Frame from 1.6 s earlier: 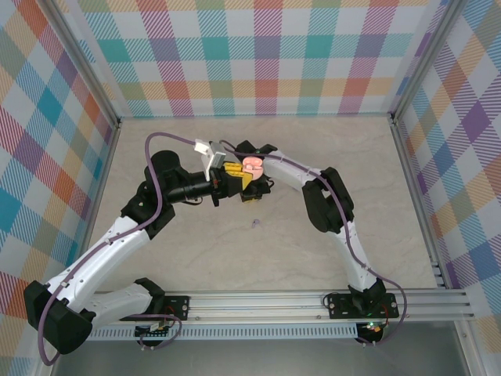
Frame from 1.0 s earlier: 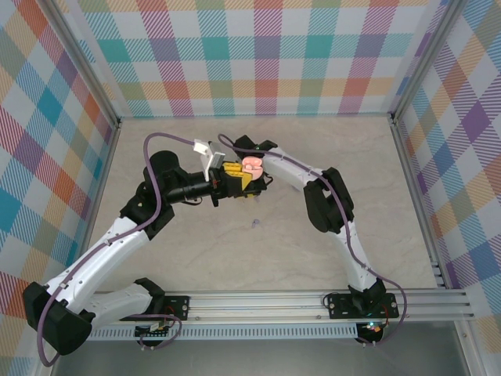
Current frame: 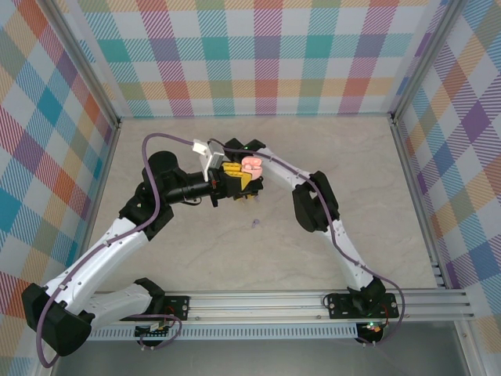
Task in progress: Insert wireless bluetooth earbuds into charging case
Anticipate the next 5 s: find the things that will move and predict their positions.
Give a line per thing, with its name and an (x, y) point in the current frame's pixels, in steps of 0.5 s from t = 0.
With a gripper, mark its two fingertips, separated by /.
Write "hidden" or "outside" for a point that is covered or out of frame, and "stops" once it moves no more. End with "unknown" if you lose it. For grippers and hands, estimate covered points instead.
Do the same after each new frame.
pink round charging case: (251, 168) (249, 166) (248, 163) (246, 161) (244, 161) (247, 160) (251, 160) (254, 161) stops
robot's left gripper: (247, 170)/(249, 174) (247, 170)/(249, 174) (245, 171)/(248, 175) (242, 164)/(245, 168) (238, 164)/(241, 165) (244, 163)/(247, 165) (252, 162)/(255, 165) (254, 163)/(256, 166) (255, 164)/(257, 167) (255, 163)/(257, 165) (254, 160)/(256, 162)
robot's right gripper: (241, 197)/(248, 196) (244, 197)/(248, 196) (246, 196)/(250, 196) (258, 185)/(261, 185) (271, 161)/(274, 163) (277, 146)/(281, 147) (271, 143)/(274, 143) (263, 149)/(266, 148) stops

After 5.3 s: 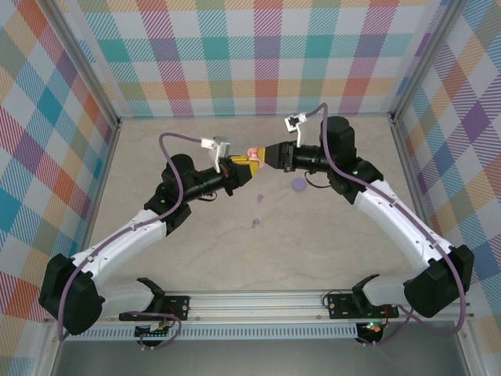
pink round charging case: (256, 158) (256, 158) (255, 159) (254, 161) (258, 163) (263, 165) (265, 166) (267, 166) (266, 165) (258, 158) (251, 158)
pink earbud: (258, 155) (258, 155) (258, 157) (258, 158) (263, 161) (267, 163) (270, 164) hidden hidden hidden hidden
robot's left gripper: (254, 160)/(257, 162) (254, 160)/(257, 162) (254, 160)/(257, 163) (249, 163)/(252, 166) (255, 165)/(257, 168) (259, 168)/(261, 172) (262, 168)/(263, 171) (263, 167)/(265, 170) (262, 166)/(264, 169) (256, 160)/(259, 162) (240, 155)/(243, 155)
robot's right gripper: (261, 150)/(264, 149) (260, 150)/(265, 148) (259, 151)/(269, 148) (276, 151)/(286, 150) (282, 156)/(286, 155) (275, 155)/(277, 155) (272, 157)/(274, 156) (275, 157)/(276, 156) (276, 158)/(278, 157) (293, 157)/(298, 157) (297, 163)/(303, 163)

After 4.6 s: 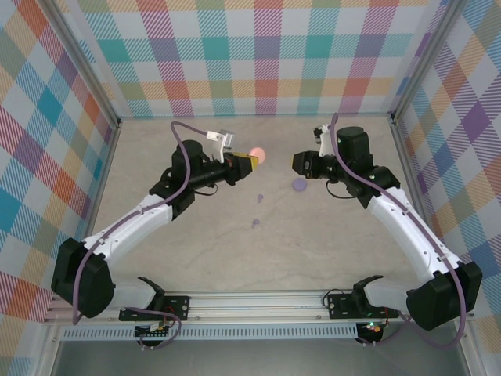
pink round charging case: (257, 156) (250, 159) (244, 162) (240, 166) (240, 169) (240, 169) (240, 169) hidden (240, 169) stops
robot's left gripper: (252, 157)/(255, 159) (240, 154)/(243, 153) (239, 161)/(242, 160) (238, 168)/(240, 167) (231, 171)/(242, 167) (214, 160)/(227, 158) (218, 168)/(234, 167) (260, 194)/(271, 194) (285, 200)/(293, 200) (293, 201)/(297, 200) (295, 199)/(299, 199)
robot's right gripper: (294, 158)/(300, 159) (297, 164)/(303, 164) (297, 164)/(303, 164) (297, 164)/(304, 164) (299, 165)/(308, 166) (302, 174)/(314, 175) (306, 171)/(316, 173) (306, 166)/(309, 167) (304, 173)/(308, 174) (304, 177)/(308, 178) (308, 185)/(312, 186)

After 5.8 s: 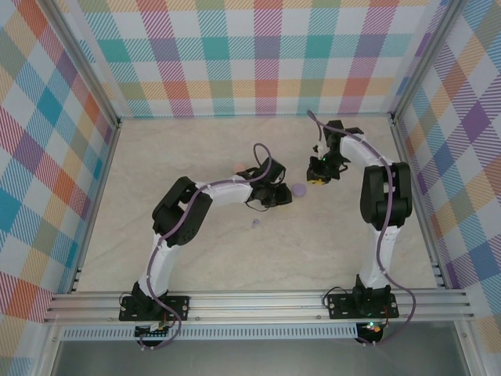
robot's left gripper: (285, 200)/(289, 199) (289, 202)/(291, 202) (292, 199)/(293, 198) (290, 198)/(292, 198) (280, 195)/(284, 194) (272, 181)/(281, 179) (282, 190)/(289, 188) (289, 191)/(295, 190) (293, 191)/(298, 189) stops
robot's right gripper: (313, 182)/(316, 182) (307, 179)/(309, 179) (307, 185)/(309, 186) (308, 189)/(311, 190) (314, 183)/(317, 184) (308, 189)/(315, 192) (307, 189)/(312, 192) stops

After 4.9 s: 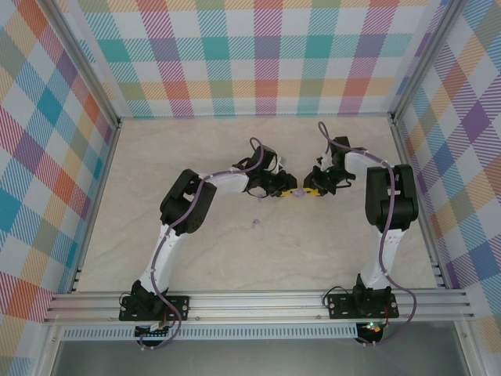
purple round charging case: (298, 190) (298, 190) (294, 179) (287, 161) (290, 157) (292, 161) (292, 161) (291, 160) (289, 158) (284, 156) (274, 164)
robot's left gripper: (295, 190)/(299, 189) (296, 191)/(299, 189) (288, 191)/(291, 189) (283, 161)/(286, 160) (286, 157)/(288, 157) (288, 160)/(290, 160) (289, 160)/(291, 161) (290, 162)/(293, 163) (292, 162)/(293, 163) (282, 158)/(284, 161) (273, 162)/(275, 168)
robot's right gripper: (306, 190)/(309, 192) (306, 190)/(309, 192) (313, 177)/(318, 181) (309, 161)/(315, 167) (301, 156)/(305, 160) (296, 157)/(298, 158) (295, 159)/(297, 160) (295, 158)/(296, 158) (295, 157)/(296, 157) (301, 156)/(307, 155) (295, 164)/(302, 160)

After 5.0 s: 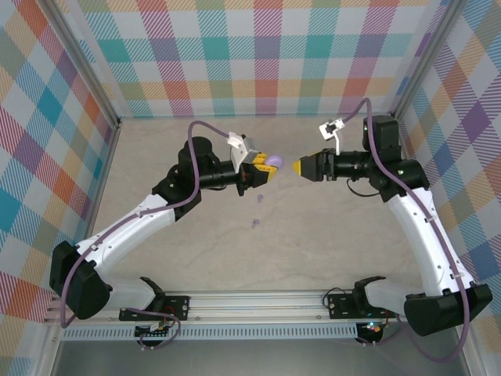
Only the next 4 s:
purple round charging case: (274, 164) (276, 166) (277, 166) (273, 164) (265, 159) (259, 158) (254, 164) (250, 169) (250, 169)
robot's left gripper: (273, 162)/(275, 167) (276, 164)/(278, 170) (278, 166)/(280, 171) (280, 170)/(282, 176) (271, 160)/(273, 164) (256, 159)/(258, 163) (250, 169)/(252, 173) stops
robot's right gripper: (295, 164)/(303, 160) (286, 169)/(296, 164) (285, 167)/(296, 163) (288, 162)/(301, 158) (304, 154)/(321, 153) (282, 181)/(295, 182) (261, 195)/(271, 195) (258, 196)/(266, 195) (258, 196)/(266, 196)

